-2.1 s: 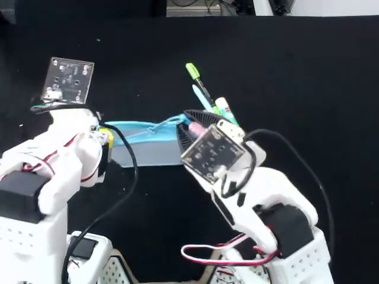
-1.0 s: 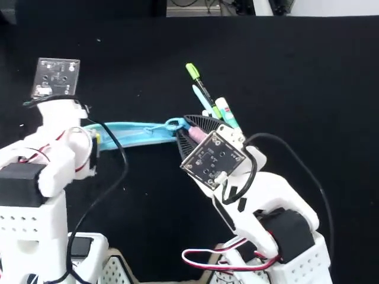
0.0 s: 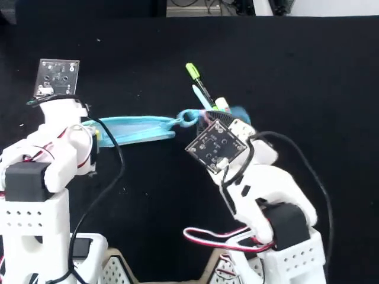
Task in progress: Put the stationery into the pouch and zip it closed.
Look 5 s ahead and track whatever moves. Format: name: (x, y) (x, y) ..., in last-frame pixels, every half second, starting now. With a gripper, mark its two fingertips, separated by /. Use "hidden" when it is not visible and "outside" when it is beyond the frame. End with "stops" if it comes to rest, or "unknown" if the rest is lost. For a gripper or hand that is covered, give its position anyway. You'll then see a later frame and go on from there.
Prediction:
blue mesh zipper pouch: (129, 131) (126, 132) (125, 134) (125, 137) (125, 138) (125, 140) stops
pink and white eraser: hidden hidden hidden (223, 147) (223, 147) (223, 147) (223, 149) (237, 165) (239, 186) (235, 188) (234, 186)
left gripper: (89, 131)/(92, 137) (86, 131)/(89, 137) (86, 133)/(89, 139) (85, 135)/(88, 141) (86, 136)/(89, 142) stops
right gripper: (200, 117)/(205, 111) (198, 130)/(204, 125) (207, 136)/(220, 131) (213, 135)/(232, 131) (212, 136)/(232, 131) (211, 137)/(230, 131) (213, 139)/(226, 134) (227, 157)/(239, 152) (228, 176)/(240, 171) (224, 179)/(236, 174) (223, 177)/(235, 172)

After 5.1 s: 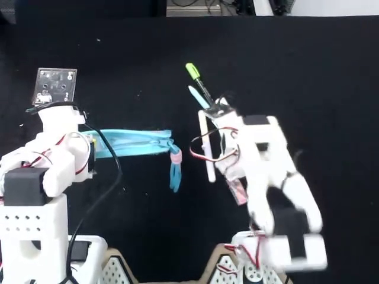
pink and white eraser: (233, 186) (227, 148) (160, 147) (143, 146) (126, 145) (132, 137) (128, 139) (124, 141) stops
pale pink highlighter: (207, 146) (207, 146) (207, 146) (207, 146) (207, 146) (207, 146) (207, 146) (207, 146) (207, 146) (207, 146) (212, 151)
right gripper: (223, 177)/(235, 172) (216, 144)/(229, 134) (146, 151)/(160, 133) (130, 151)/(143, 133) (113, 151)/(125, 133) (121, 140)/(131, 124) (126, 139)/(142, 116) (160, 122)/(183, 103) (207, 108)/(234, 104) (206, 132)/(228, 126) (206, 147)/(220, 142)

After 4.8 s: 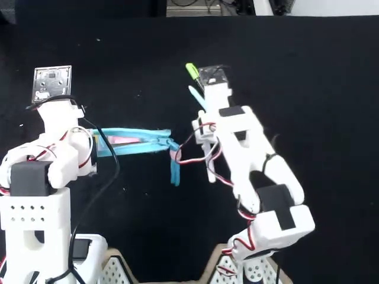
pale pink highlighter: (207, 146) (221, 159) (236, 171) (237, 176) (232, 172) (231, 169) (246, 177) (236, 174) (202, 160) (173, 145) (148, 131)
right gripper: (201, 142)/(217, 137) (213, 154)/(224, 149) (225, 167)/(232, 160) (222, 168)/(231, 159) (213, 160)/(226, 150) (211, 155)/(220, 147) (221, 156)/(228, 150) (214, 157)/(222, 147) (190, 155)/(200, 139) (165, 144)/(176, 127) (140, 129)/(150, 115)

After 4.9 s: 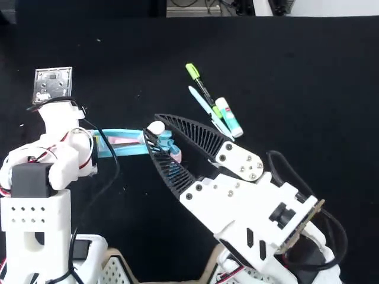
pale pink highlighter: (151, 131) (135, 131) (123, 142) (126, 142) stops
right gripper: (144, 129)/(155, 115) (123, 127)/(131, 115) (108, 157)/(124, 127) (192, 103)/(210, 87) (224, 100)/(247, 93) (221, 105)/(240, 99) (218, 107)/(235, 101) (217, 109)/(234, 102) (216, 111)/(232, 102) (218, 111)/(230, 105) (224, 110)/(236, 105)

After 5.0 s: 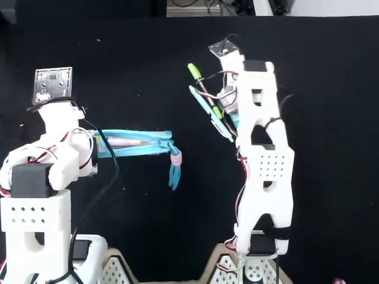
green and white glue stick: (235, 118) (254, 125) (263, 144) (252, 177) (239, 183) (237, 183) (235, 174) (213, 146) (147, 144) (129, 144) (126, 144)
right gripper: (224, 110)/(236, 105) (244, 116)/(256, 111) (252, 135)/(264, 130) (241, 168)/(253, 162) (228, 174)/(240, 168) (225, 174)/(237, 167) (222, 165)/(234, 157) (196, 146)/(211, 128) (131, 153)/(144, 126) (114, 149)/(128, 129) (149, 134)/(164, 117)

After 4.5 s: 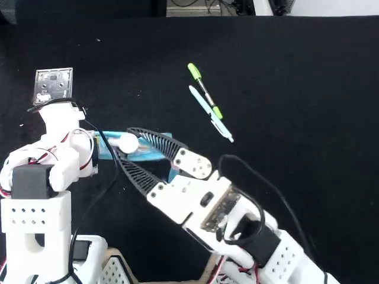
green and white glue stick: (129, 144) (126, 144) (123, 145) stops
light blue pen: (211, 114) (211, 114) (211, 114) (211, 114) (211, 114) (211, 114) (211, 115) (232, 142) (241, 153) stops
right gripper: (114, 149)/(128, 129) (149, 134)/(164, 117) (184, 119)/(201, 105) (215, 110)/(233, 99) (218, 118)/(232, 109) (220, 125)/(231, 118) (223, 133)/(229, 128) (244, 161)/(250, 156) (249, 172)/(256, 166) (238, 158)/(252, 151) (230, 148)/(247, 141)

